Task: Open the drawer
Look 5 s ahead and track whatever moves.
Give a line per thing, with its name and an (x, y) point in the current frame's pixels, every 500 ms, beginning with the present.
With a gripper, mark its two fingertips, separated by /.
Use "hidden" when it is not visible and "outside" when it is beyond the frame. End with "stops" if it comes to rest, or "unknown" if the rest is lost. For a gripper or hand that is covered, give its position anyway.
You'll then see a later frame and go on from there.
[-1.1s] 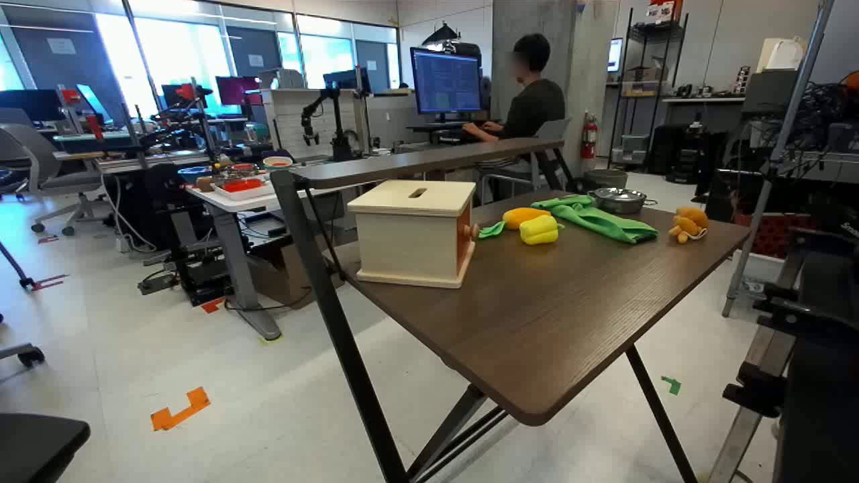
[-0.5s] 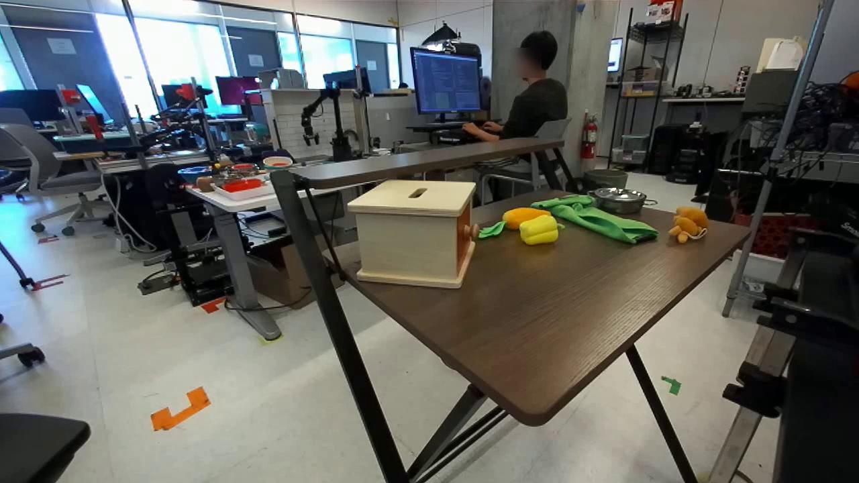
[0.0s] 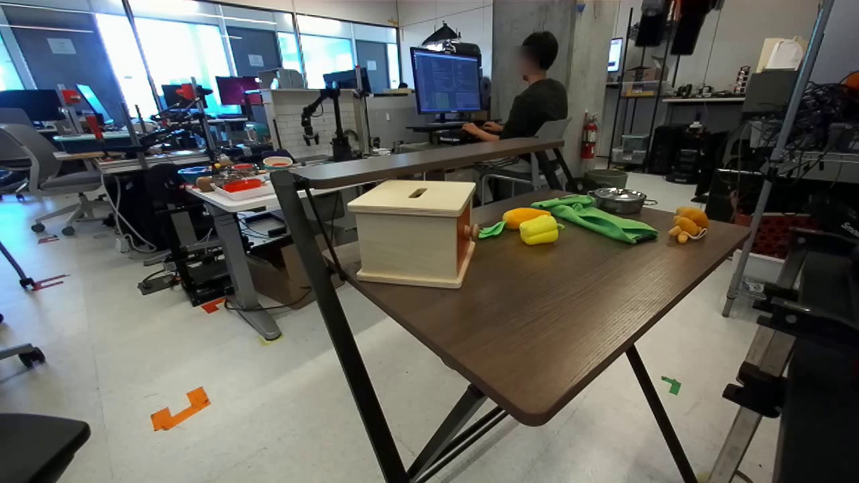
wooden drawer with red front: (420, 235) (420, 235) (420, 235) (420, 235) (420, 235) (420, 235) (420, 235) (420, 235) (423, 235) (438, 235) (456, 237)
gripper: (681, 52)/(650, 45) (588, 126)/(568, 127) (543, 181)/(536, 195) (531, 200)/(527, 223) (513, 208)/(505, 235) (492, 219)/(479, 245) (478, 233)/(469, 249) (476, 238)/(471, 245) (480, 239)/(475, 246) (495, 242)/(490, 248) (514, 245)/(509, 251)

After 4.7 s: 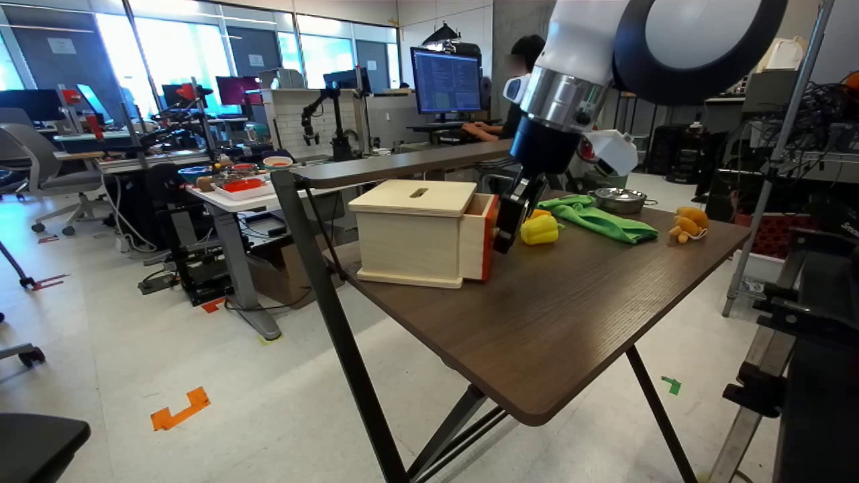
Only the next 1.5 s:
wooden drawer with red front: (447, 236) (463, 237) stops
gripper: (505, 243)/(500, 250) (521, 246)/(516, 252) (538, 255)/(531, 264) (575, 269)/(561, 288)

